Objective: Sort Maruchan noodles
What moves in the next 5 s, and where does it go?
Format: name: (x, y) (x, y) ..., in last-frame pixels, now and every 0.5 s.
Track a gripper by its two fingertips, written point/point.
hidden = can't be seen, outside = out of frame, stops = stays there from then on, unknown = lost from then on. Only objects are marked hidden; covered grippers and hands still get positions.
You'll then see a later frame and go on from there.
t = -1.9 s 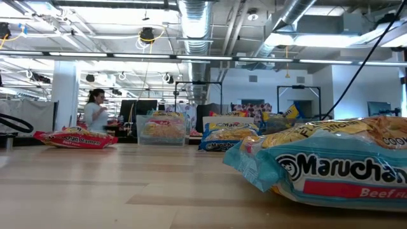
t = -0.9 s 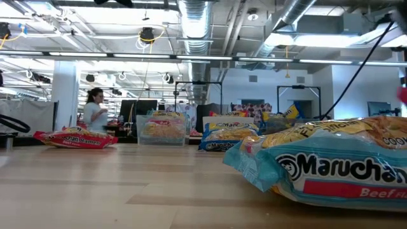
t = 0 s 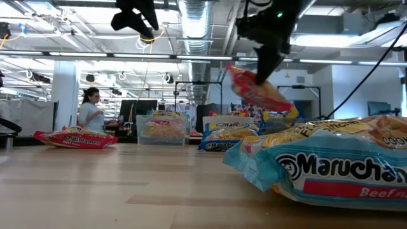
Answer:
red Maruchan ramen packet: (258, 90) (231, 82) (226, 89) (227, 112) (230, 119) (232, 126) stops
robot's left gripper: (152, 36)/(157, 30) (155, 36)/(160, 29) (154, 35)/(158, 28) (148, 38)/(153, 31) (148, 38)/(153, 32) (145, 40)/(149, 34) (129, 42)/(133, 38) (110, 36)/(115, 30) (105, 56)/(110, 49) (105, 60)/(110, 53) (105, 60)/(109, 53)
robot's right gripper: (258, 83)/(258, 83) (233, 78)/(233, 78) (227, 85)/(227, 85) (227, 105)/(227, 105) (230, 117)/(231, 117) (225, 114)/(232, 109) (229, 95)/(235, 90) (255, 90)/(259, 88) (278, 88)/(280, 89) (301, 97)/(303, 99) (267, 107)/(266, 109)

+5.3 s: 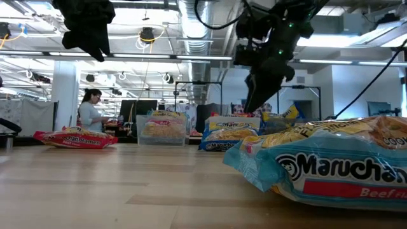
blue Maruchan ramen packet: (229, 137) (226, 137) (224, 137) (236, 133) (249, 108) (279, 91) (289, 102) (288, 104) (288, 106) (288, 108) (290, 109)
robot's right gripper: (248, 112)/(244, 112) (239, 135)/(236, 131) (241, 140)/(241, 139) (244, 128)/(244, 128) (256, 97)/(256, 97) (281, 80)/(281, 80) (291, 89)/(291, 89) (289, 93)/(289, 93) (290, 96)/(289, 96) (290, 98)/(289, 95) (302, 97)/(299, 93)

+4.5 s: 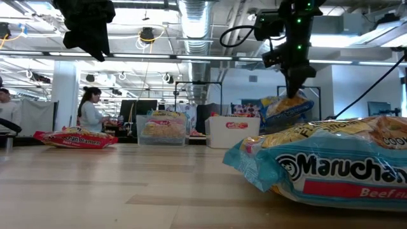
blue Maruchan ramen packet: (288, 108) (290, 109) (292, 110) (292, 110) (293, 111) (291, 115) (289, 120) (289, 121) (289, 121) (289, 125) (289, 129)
robot's right gripper: (290, 98)/(289, 95) (302, 97)/(299, 93) (301, 98)/(299, 93) (302, 89)/(299, 84) (300, 93)/(300, 94) (298, 112)/(298, 113) (291, 115)/(292, 114) (293, 115)/(295, 114) (297, 109)/(299, 109) (291, 110)/(293, 109) (297, 119)/(299, 118)

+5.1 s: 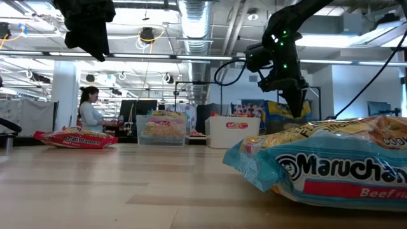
robot's left gripper: (106, 59)/(109, 54) (106, 59)/(109, 54) (106, 59)/(109, 54) (106, 59)/(109, 54) (104, 60)/(108, 55) (111, 53)/(114, 48) (105, 64)/(106, 59) (83, 94)/(82, 88) (81, 113)/(80, 110) (88, 127)/(90, 126) (85, 140)/(87, 139)
robot's right gripper: (297, 117)/(299, 116) (296, 113)/(298, 112) (298, 115)/(301, 115) (293, 94)/(295, 94) (301, 83)/(302, 84) (296, 81)/(296, 83) (291, 81)/(291, 83) (289, 81)/(290, 83) (286, 81)/(286, 83) stops

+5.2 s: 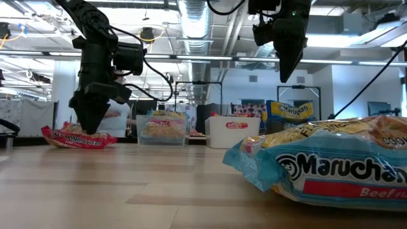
red Maruchan ramen packet: (78, 137) (78, 132) (100, 114) (131, 97) (163, 80) (172, 69) (173, 67) (172, 69) (171, 71) (171, 71) (175, 73)
robot's left gripper: (85, 140)/(86, 140) (95, 125)/(95, 125) (109, 102)/(109, 102) (139, 89)/(139, 89) (159, 73)/(159, 73) (169, 64)/(169, 64) (168, 64)/(168, 64) (165, 67)/(165, 67) (163, 69)/(163, 69) (164, 68)/(164, 68) (168, 64)/(168, 64)
robot's right gripper: (283, 80)/(284, 82) (280, 80)/(281, 82) (256, 62)/(258, 68) (233, 50)/(235, 59) (211, 32)/(216, 46) (209, 24)/(213, 37) (212, 8)/(215, 21) (197, 36)/(202, 49) (187, 46)/(192, 60) (183, 52)/(188, 66) (186, 61)/(193, 74)

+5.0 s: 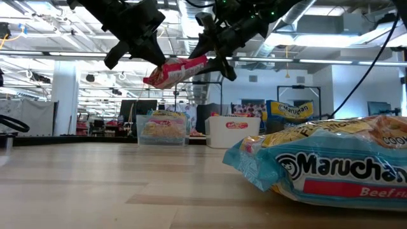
red Maruchan ramen packet: (175, 73) (174, 76) (174, 82) (176, 93) (194, 90) (223, 94) (233, 104) (240, 109) (237, 118) (236, 123) (235, 125)
robot's left gripper: (168, 64)/(168, 64) (168, 64)/(168, 64) (165, 68)/(164, 68) (166, 66)/(164, 70) (165, 66)/(164, 70) (165, 67)/(165, 69) (166, 66)/(166, 67) (165, 67)/(166, 69) (165, 67)/(166, 69) (165, 66)/(167, 67) (155, 49)/(157, 48)
robot's right gripper: (186, 61)/(193, 74) (185, 77)/(187, 79) (186, 78)/(186, 78) (188, 80)/(188, 81) (200, 79)/(200, 79) (229, 79)/(229, 79) (239, 91)/(239, 91) (244, 94)/(243, 94) (238, 104)/(238, 104) (241, 108)/(240, 106) (251, 98)/(252, 97)

